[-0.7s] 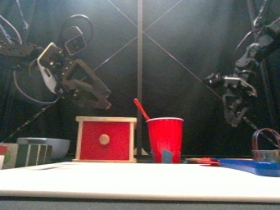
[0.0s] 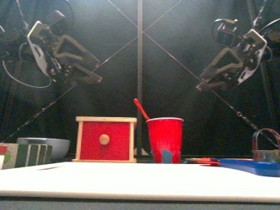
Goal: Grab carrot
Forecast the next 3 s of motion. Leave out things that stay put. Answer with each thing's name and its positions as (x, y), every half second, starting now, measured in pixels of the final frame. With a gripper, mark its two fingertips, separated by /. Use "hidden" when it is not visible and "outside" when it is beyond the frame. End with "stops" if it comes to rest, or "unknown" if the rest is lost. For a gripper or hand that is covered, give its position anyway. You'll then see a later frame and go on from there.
left gripper: (98, 65)/(101, 80) (93, 58)/(96, 75) (93, 58)/(96, 75) (93, 59)/(96, 75) (91, 64)/(96, 79) (90, 65)/(95, 80) (89, 65)/(94, 80)
right gripper: (201, 78)/(197, 88) (198, 75)/(194, 85) (196, 71)/(192, 82) (234, 71)/(234, 95) outside outside outside

